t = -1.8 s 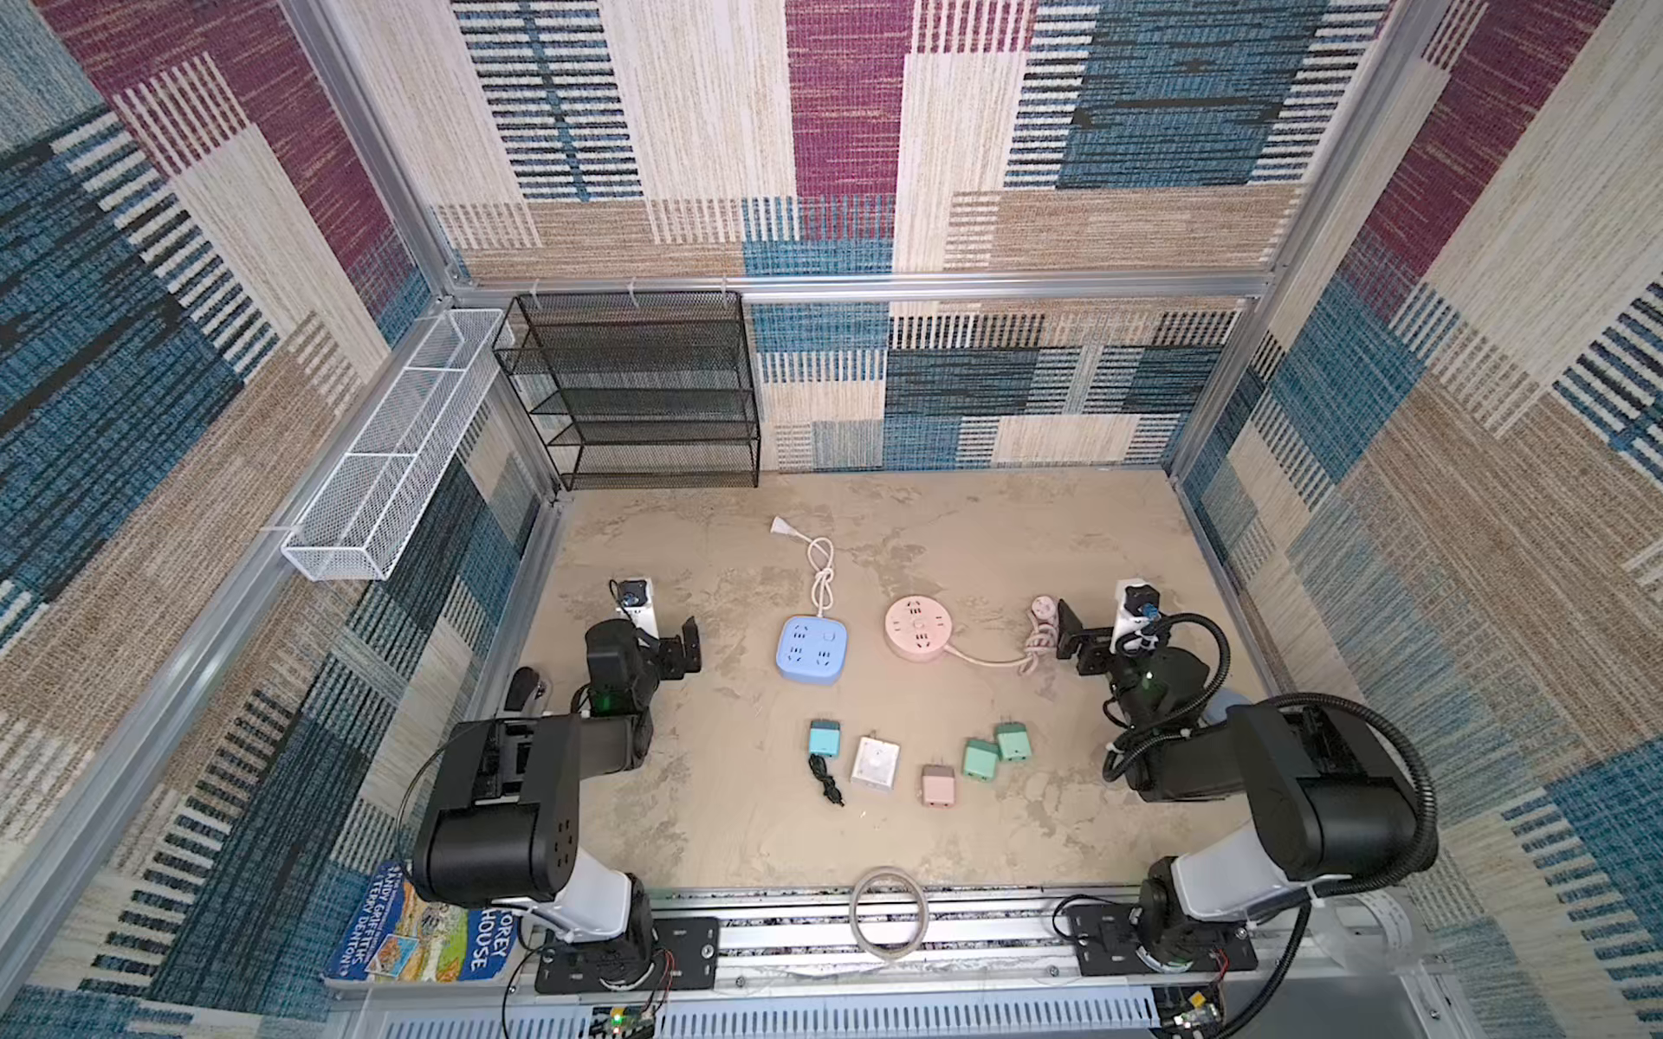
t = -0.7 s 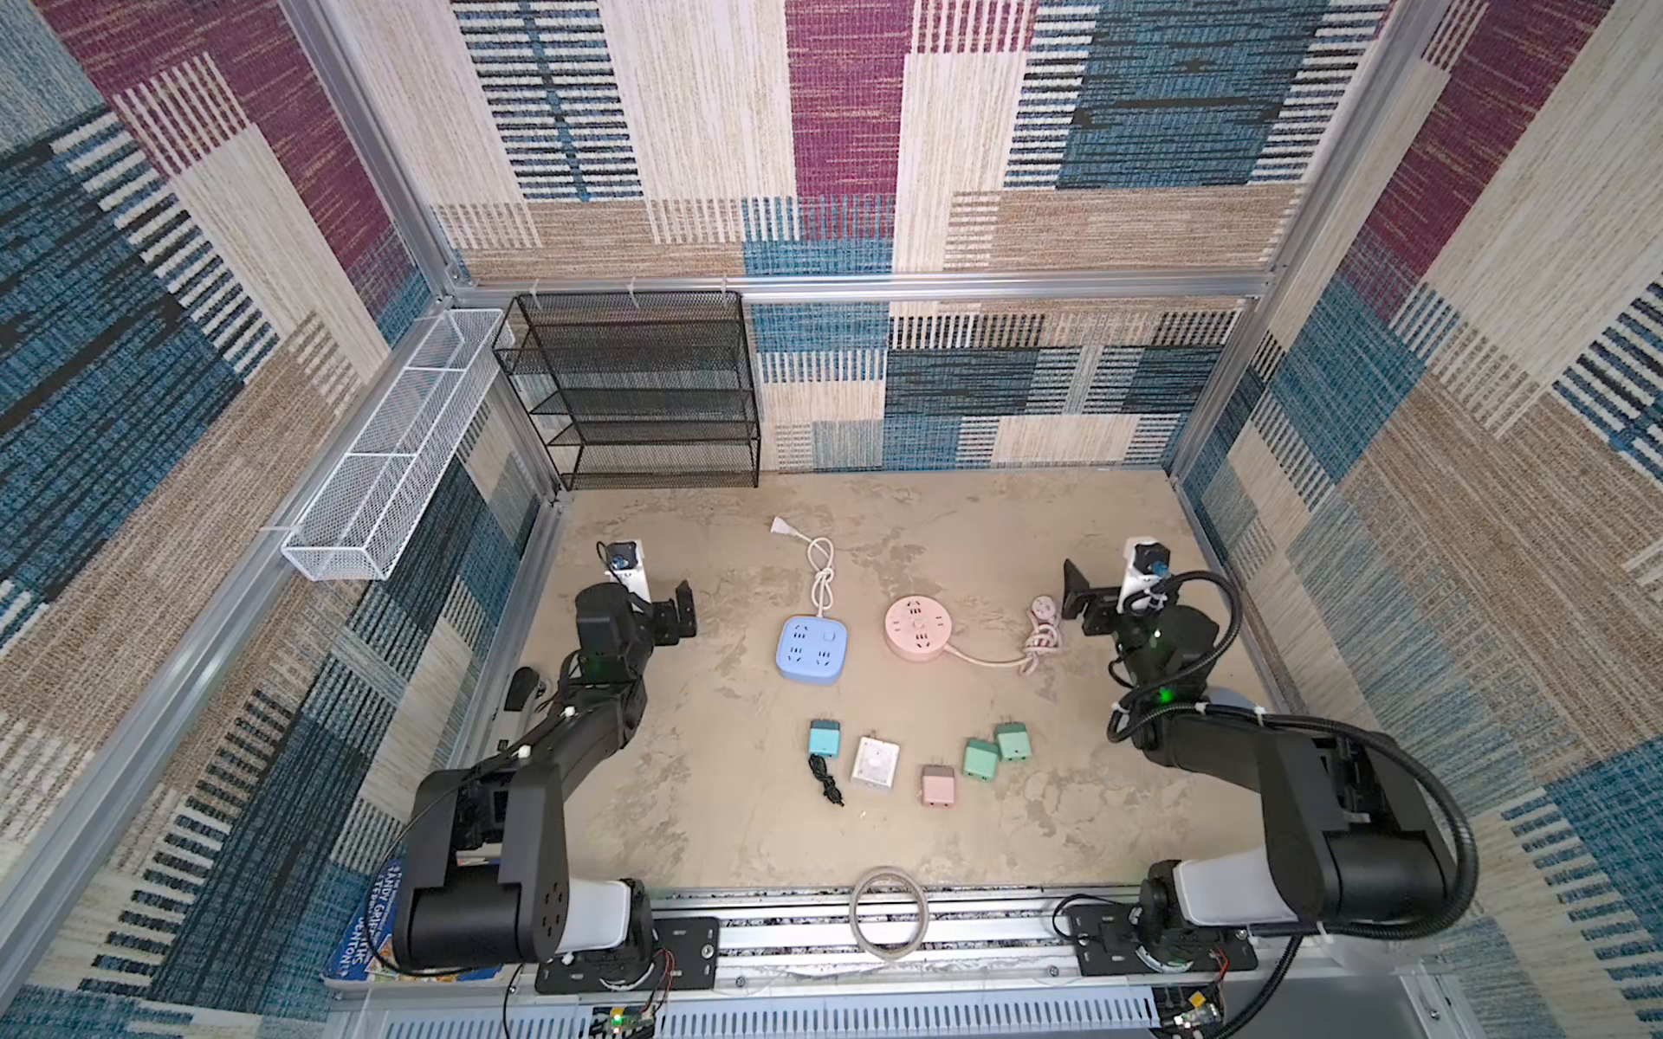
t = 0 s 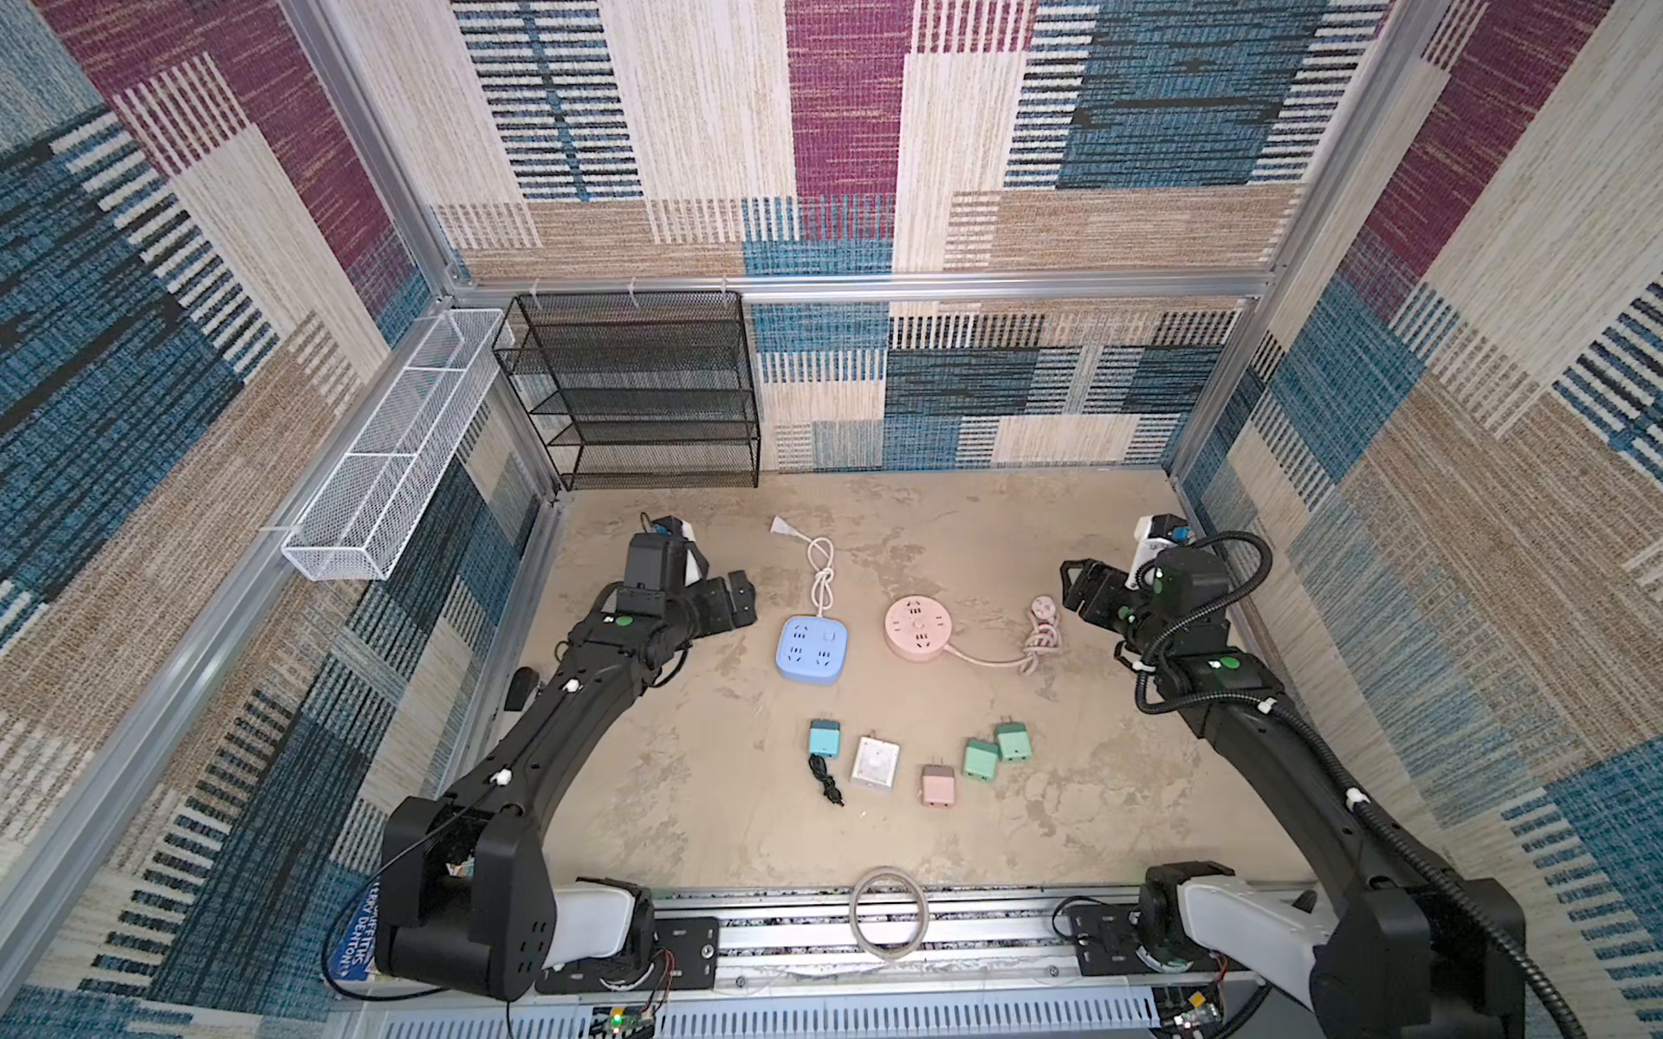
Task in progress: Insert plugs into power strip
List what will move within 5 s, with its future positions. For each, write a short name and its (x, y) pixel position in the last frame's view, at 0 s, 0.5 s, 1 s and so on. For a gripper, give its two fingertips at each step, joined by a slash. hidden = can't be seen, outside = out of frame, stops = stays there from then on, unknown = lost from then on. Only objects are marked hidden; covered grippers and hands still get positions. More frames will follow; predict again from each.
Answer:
robot's left gripper: (687, 606)/(749, 590) (728, 660)/(793, 651) (741, 672)/(804, 663) (748, 683)/(811, 676) (751, 688)/(813, 682) (757, 688)/(820, 685) stops
robot's right gripper: (1063, 565)/(1109, 583) (1008, 634)/(1032, 649) (1008, 672)/(1025, 679) (1002, 703)/(1012, 705) (1014, 724)/(1016, 725) (1005, 726)/(1036, 734) (1003, 733)/(1032, 739) (999, 740)/(1030, 746) (995, 739)/(1025, 745) (992, 735)/(1023, 741) (996, 727)/(1017, 731)

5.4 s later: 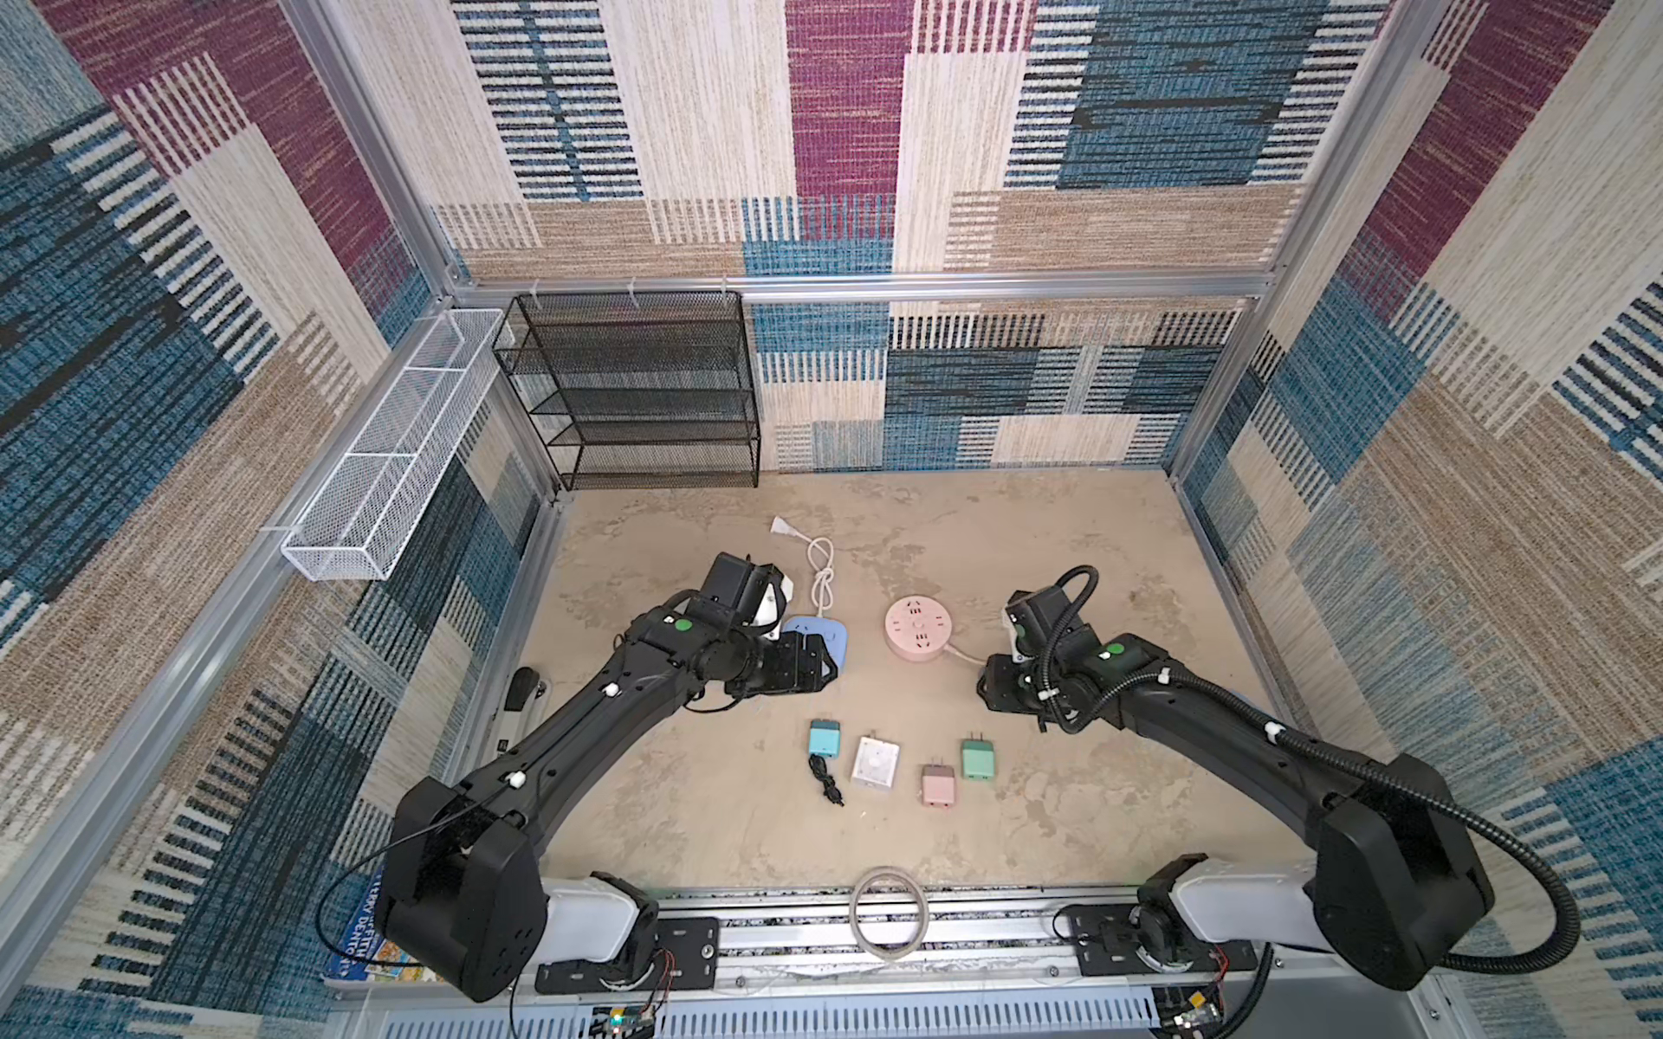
robot's left gripper: (783, 679)/(835, 673) (794, 682)/(843, 674) (818, 689)/(861, 679) (832, 691)/(869, 681) (849, 690)/(873, 684) (859, 686)/(871, 683) stops
robot's right gripper: (980, 689)/(1006, 692) (939, 686)/(963, 684) (878, 701)/(899, 692) (861, 701)/(880, 690) (856, 707)/(876, 696) (857, 705)/(877, 694) (858, 703)/(878, 692) (857, 702)/(878, 692) (856, 702)/(877, 692) (856, 706)/(877, 695) (849, 697)/(890, 675)

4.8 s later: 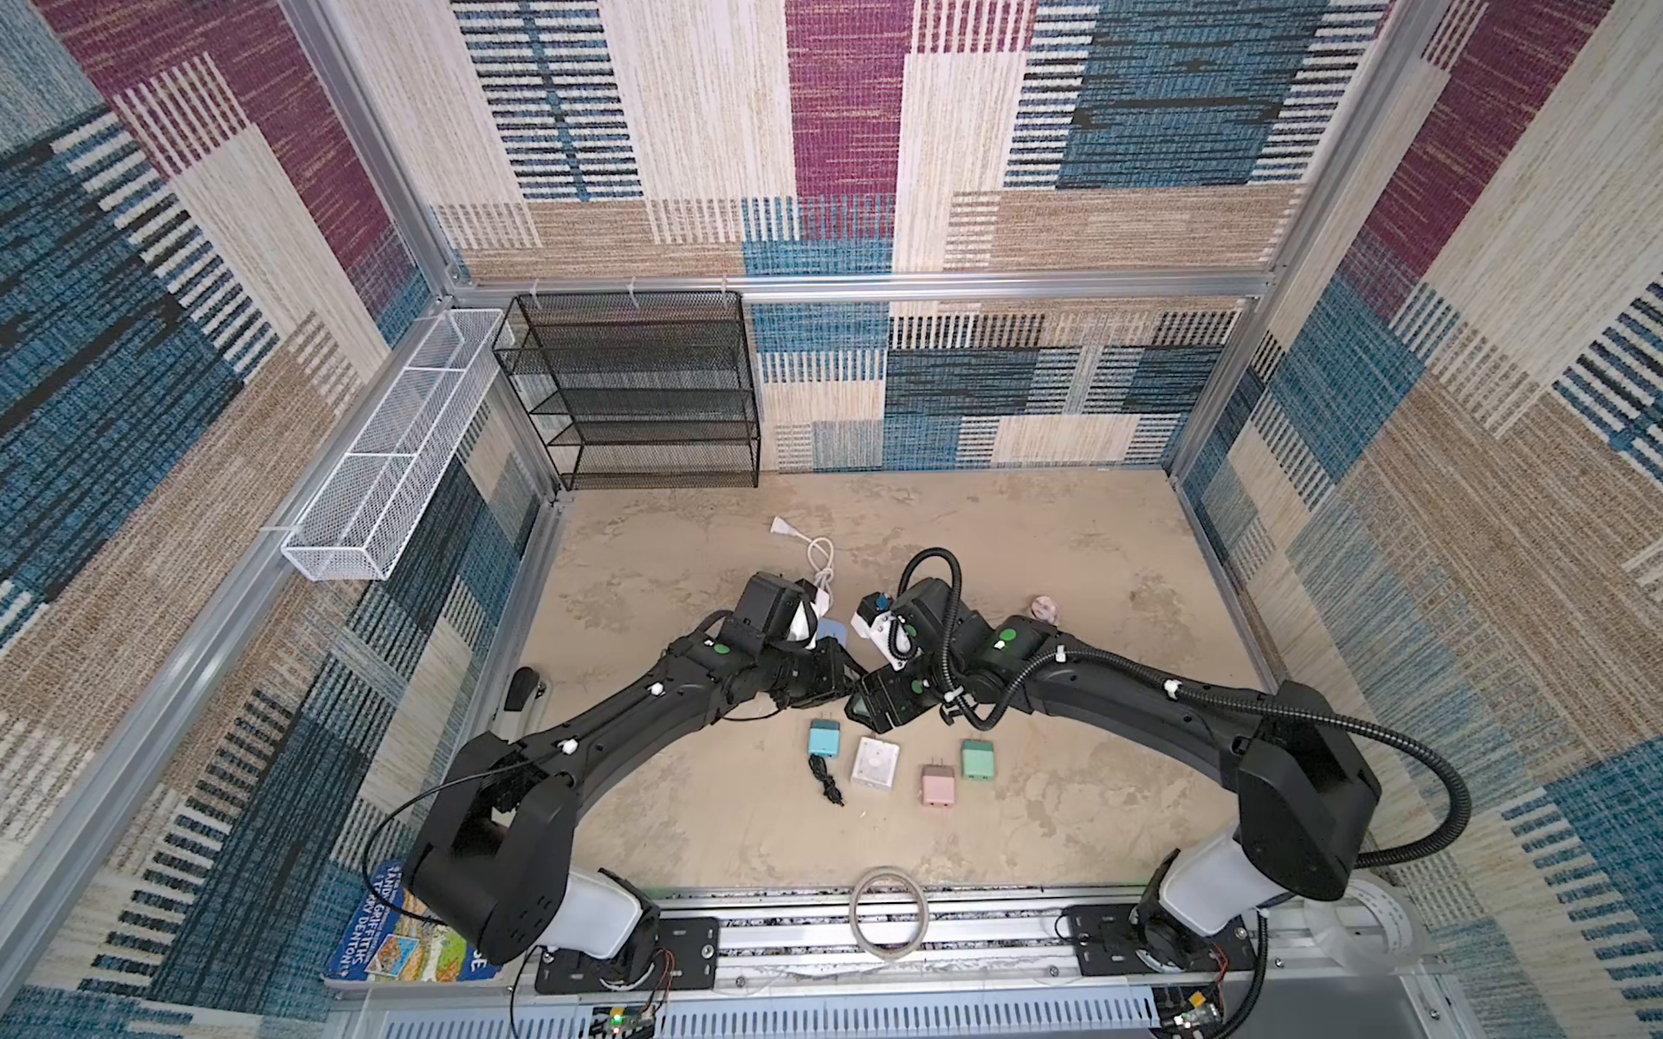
green plug adapter: (873, 696) (881, 675) (886, 657) (890, 646) (891, 640) (892, 637) (893, 635) (893, 634) (890, 622) (885, 571) (881, 545)
robot's left gripper: (857, 688)/(871, 683) (866, 668)/(876, 658) (875, 649)/(879, 634) (878, 641)/(881, 626) (879, 640)/(881, 625) (881, 637)/(883, 622) (881, 639)/(883, 624) (881, 636)/(883, 621) (876, 647)/(882, 613) (791, 631)/(840, 598) (744, 676)/(807, 660)
robot's right gripper: (847, 709)/(886, 688) (867, 638)/(904, 619) (903, 626)/(930, 603) (902, 646)/(926, 625) (891, 650)/(915, 631) (885, 651)/(908, 632) (881, 646)/(903, 628) (878, 645)/(900, 628) (876, 632)/(894, 621) (871, 566)/(893, 564) (872, 542)/(895, 542)

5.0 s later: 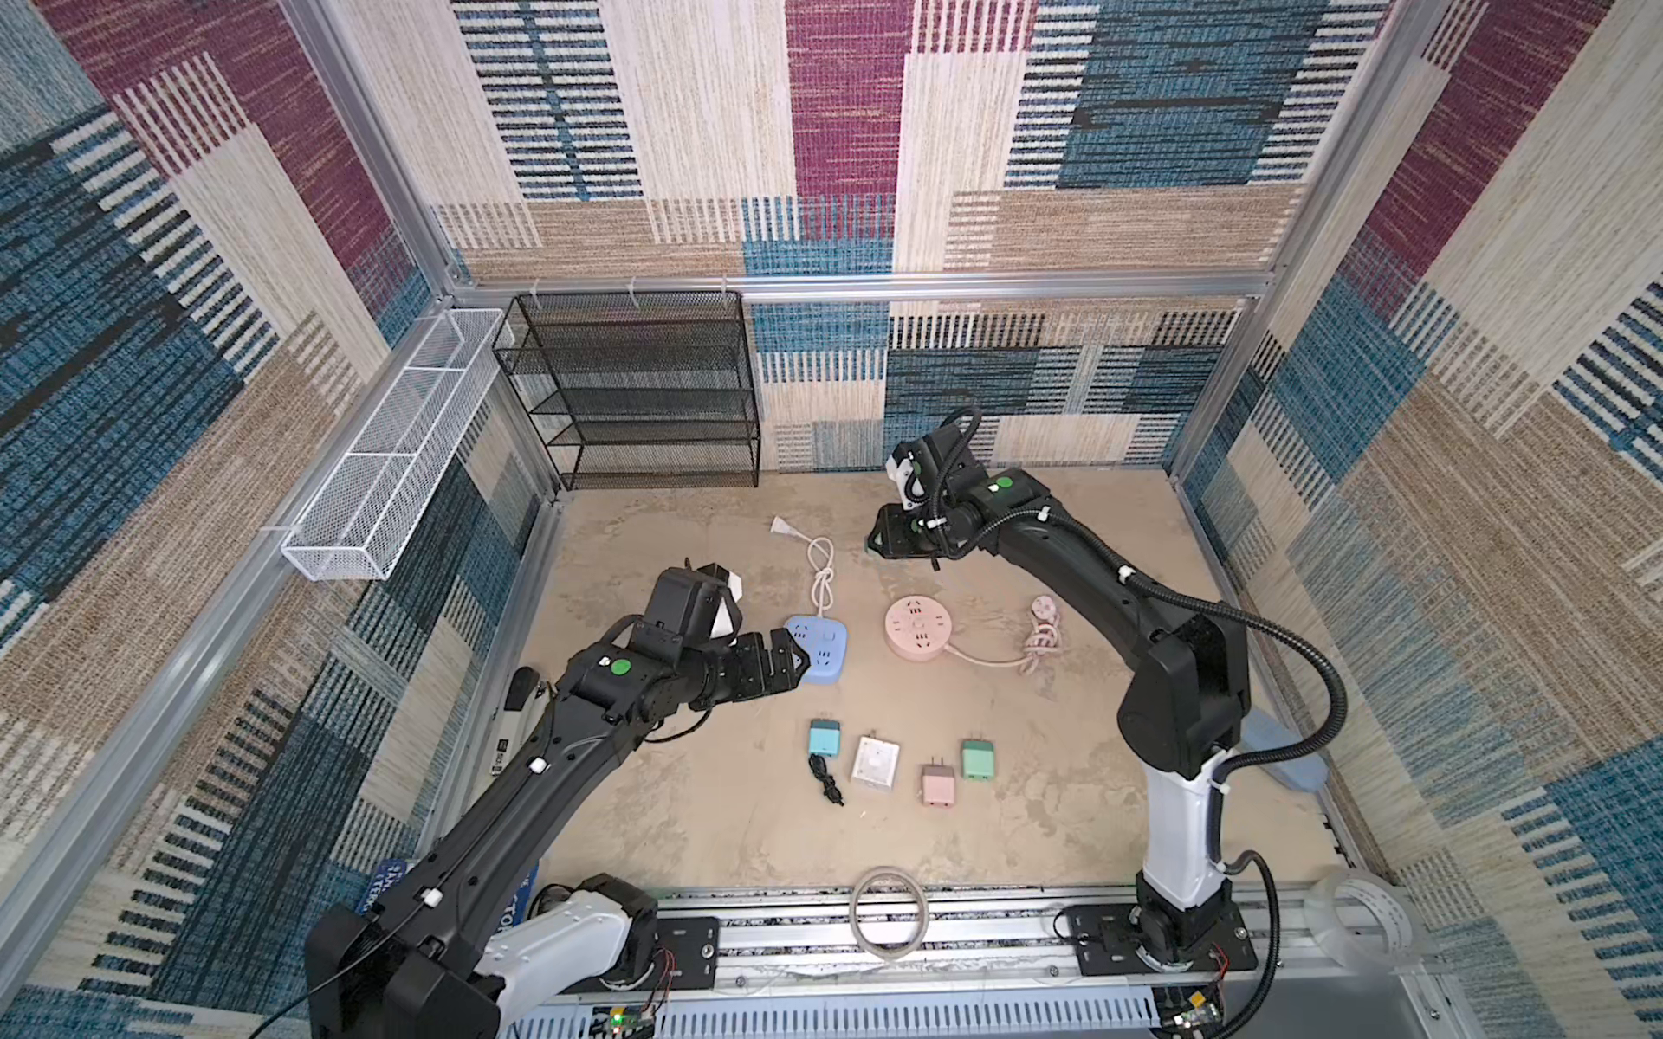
green plug adapter: (881, 545) hidden (912, 592) (915, 600) (920, 606) (922, 608) (927, 616) (933, 626) stops
robot's left gripper: (744, 676)/(807, 660) (743, 693)/(804, 680) (747, 700)/(806, 687) (752, 701)/(809, 688) (756, 702)/(813, 689) (758, 701)/(814, 688) (762, 705)/(817, 692) (765, 706)/(819, 693) stops
robot's right gripper: (872, 542)/(895, 542) (886, 563)/(910, 560) (897, 591)/(920, 587) (902, 596)/(925, 592) (907, 599)/(930, 595) (909, 606)/(932, 603) (916, 615)/(940, 612) (919, 630)/(943, 627) (917, 637)/(941, 632) stops

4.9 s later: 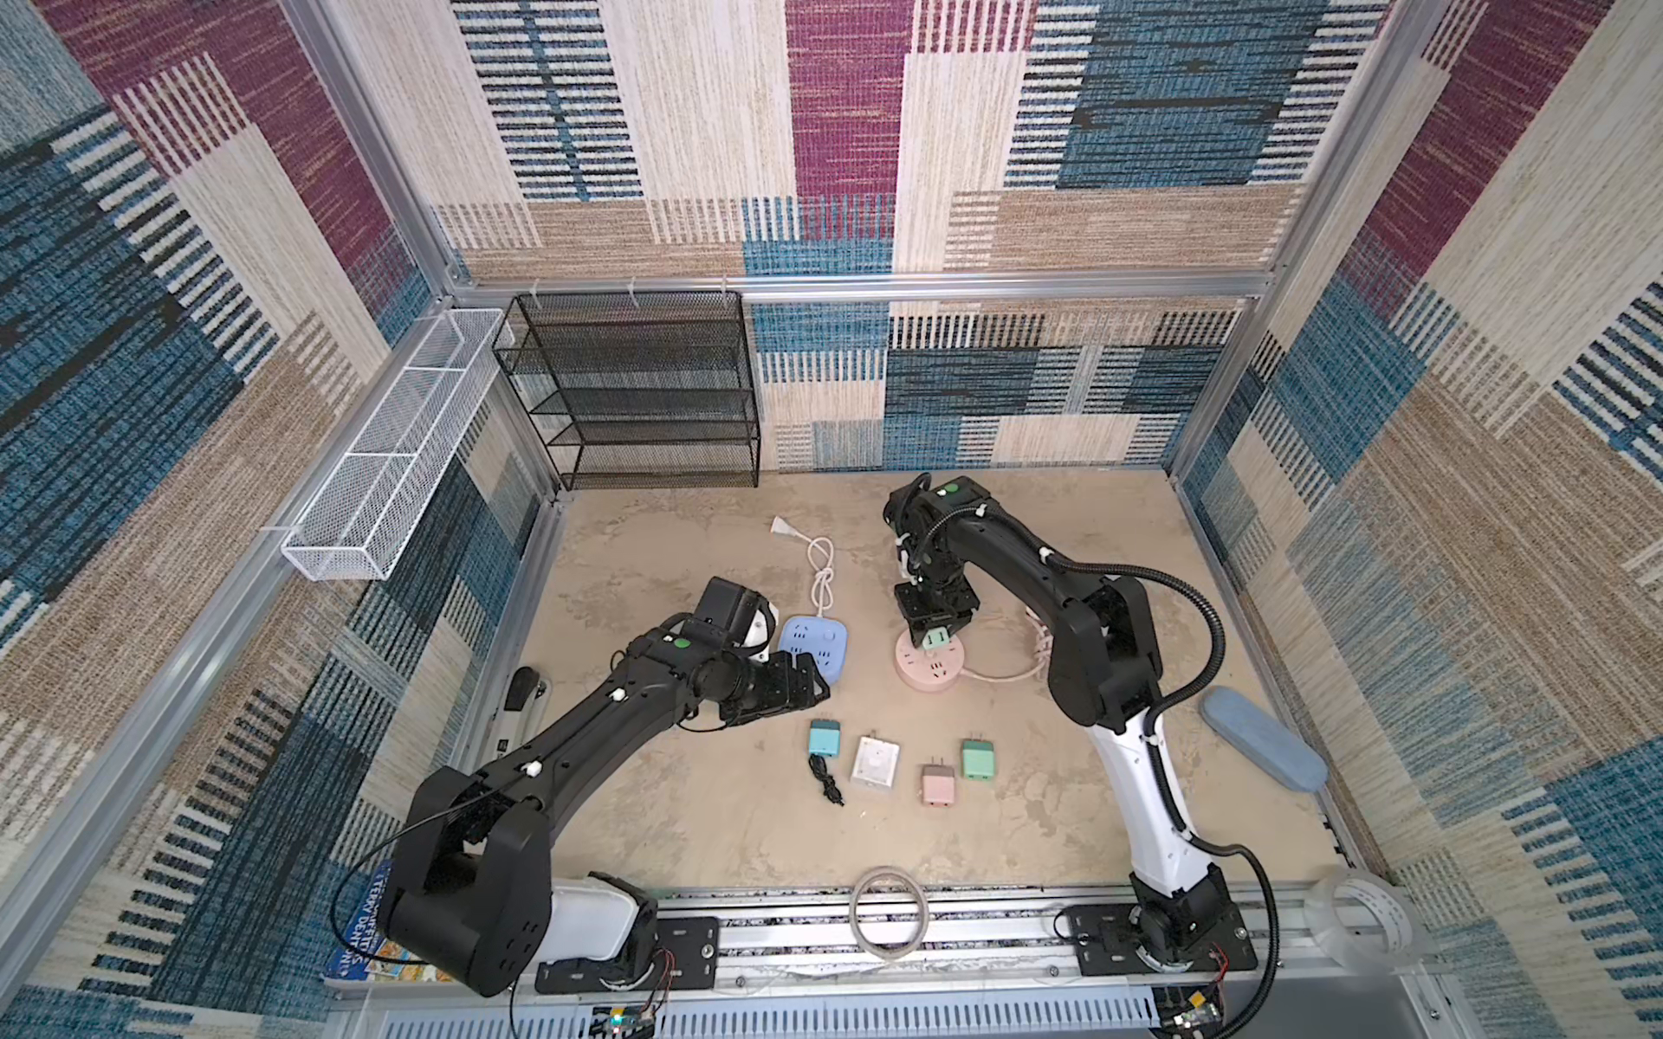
green plug adapter: (935, 631) (920, 621) (912, 634) (912, 639) (912, 642) (912, 642) hidden (915, 673) (890, 687) (877, 695) (872, 693)
robot's left gripper: (775, 707)/(828, 694) (777, 706)/(830, 693) (776, 706)/(828, 693) (776, 705)/(828, 692) (780, 692)/(833, 679) (780, 692)/(833, 679) (781, 693)/(833, 680) (804, 686)/(845, 673) (826, 691)/(865, 675) (838, 693)/(869, 680) (848, 688)/(868, 680)
robot's right gripper: (916, 647)/(940, 641) (904, 626)/(928, 622) (892, 613)/(925, 608) (897, 621)/(933, 615) (887, 638)/(925, 636) (891, 640)/(925, 637) (901, 644)/(922, 642) (906, 669)/(927, 662) (870, 697)/(890, 686) (857, 702)/(875, 689) (854, 700)/(873, 687)

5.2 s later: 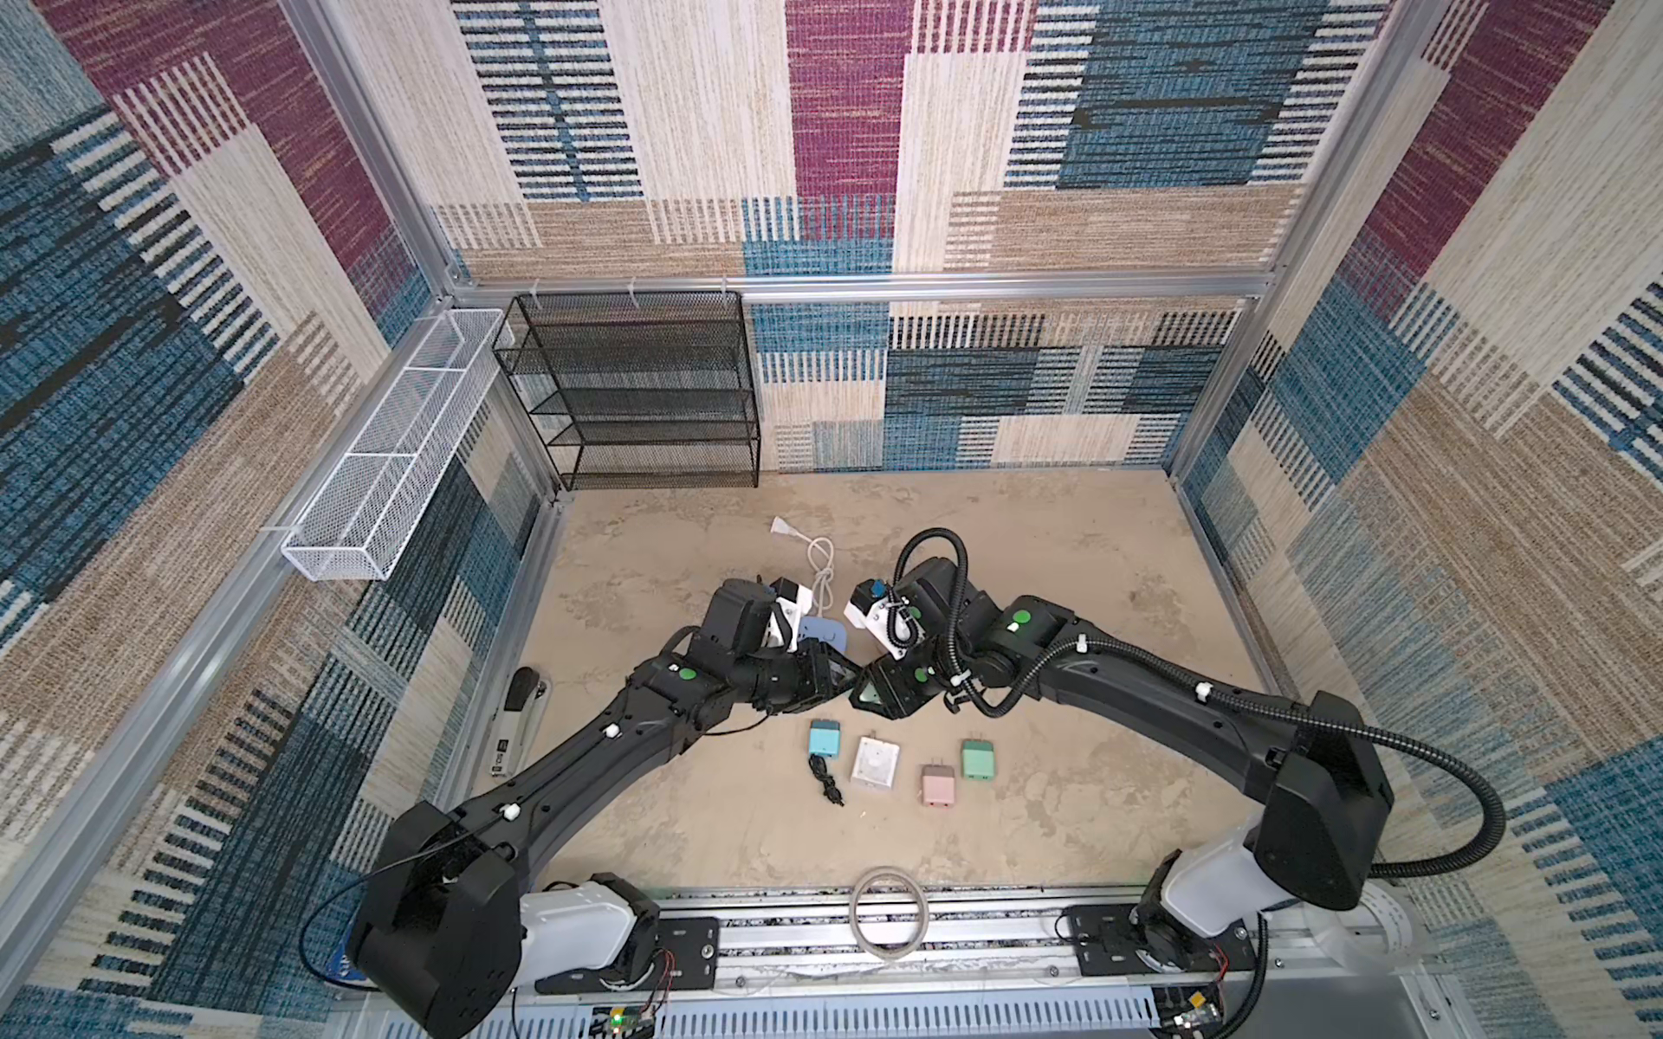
green plug adapter: (870, 691) (873, 691) (878, 680) (887, 656) (889, 639) (891, 634) (894, 629) (891, 629) (884, 621) (881, 575) (881, 551)
robot's left gripper: (850, 686)/(866, 679) (860, 682)/(871, 676) (866, 676)/(875, 665) (874, 655)/(877, 640) (878, 639)/(879, 623) (880, 637)/(881, 621) (881, 634)/(881, 618) (880, 636)/(880, 620) (873, 656)/(873, 599) (789, 611)/(816, 563) (754, 664)/(806, 633)
robot's right gripper: (852, 699)/(871, 686) (857, 698)/(877, 686) (857, 678)/(896, 653) (914, 627)/(944, 605) (914, 644)/(939, 621) (894, 646)/(919, 623) (884, 645)/(909, 622) (881, 642)/(897, 627) (873, 635)/(892, 619) (875, 574)/(897, 569) (869, 547)/(892, 547)

